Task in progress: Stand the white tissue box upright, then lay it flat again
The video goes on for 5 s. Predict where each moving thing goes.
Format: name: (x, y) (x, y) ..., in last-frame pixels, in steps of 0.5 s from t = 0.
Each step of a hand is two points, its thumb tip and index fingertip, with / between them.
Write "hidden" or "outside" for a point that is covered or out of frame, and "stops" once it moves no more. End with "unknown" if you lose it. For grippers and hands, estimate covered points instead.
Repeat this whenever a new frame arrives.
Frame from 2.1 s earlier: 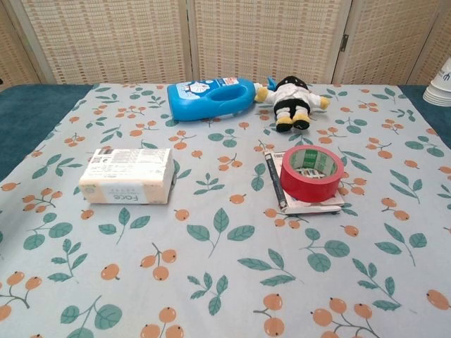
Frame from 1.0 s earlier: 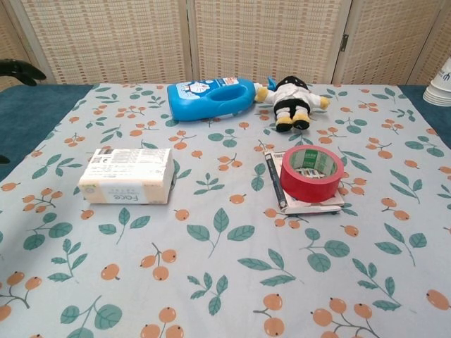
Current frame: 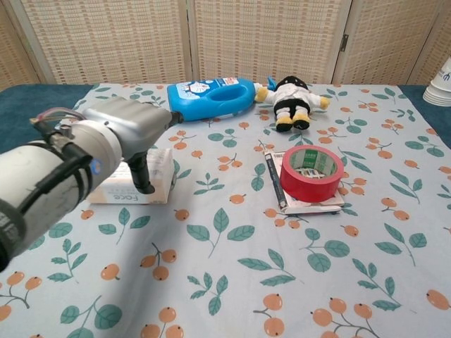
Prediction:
white tissue pack: (128, 176) (128, 176) (128, 176) (141, 163) (173, 124) (171, 98) (151, 119) (141, 145) (139, 146) stops
five-fingered robot hand: (151, 191)/(182, 120) (150, 197)/(178, 135) (146, 199)/(171, 148) (157, 185)/(177, 135) (187, 136)/(188, 84) (180, 93)/(156, 53) (158, 113)/(133, 77) (148, 145)/(124, 105) (149, 154)/(122, 104) (140, 145)/(115, 85) (109, 106)/(86, 37)

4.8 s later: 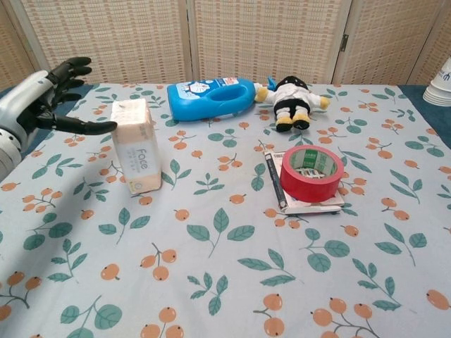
white tissue pack: (136, 146) (135, 147) (135, 147) (135, 147) (135, 147) (135, 147) (133, 147) (134, 141) (157, 119) (164, 77) (147, 121)
five-fingered robot hand: (116, 126)/(91, 61) (98, 76)/(79, 3) (92, 129)/(116, 60) (120, 132)/(140, 73) (133, 138)/(150, 84) (138, 146)/(154, 93) (132, 144)/(150, 95) (131, 138)/(146, 97) (151, 115)/(159, 77) (146, 77)/(136, 45) (127, 132)/(117, 96)

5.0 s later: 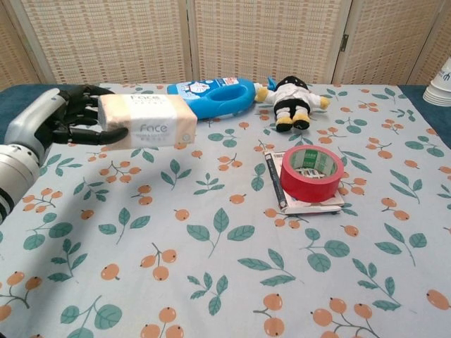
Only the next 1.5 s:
white tissue pack: (147, 121) (144, 145) (144, 165) (144, 168)
five-fingered robot hand: (127, 132)/(117, 96) (125, 157)/(115, 121) (126, 179)/(117, 144) (130, 182)/(105, 126)

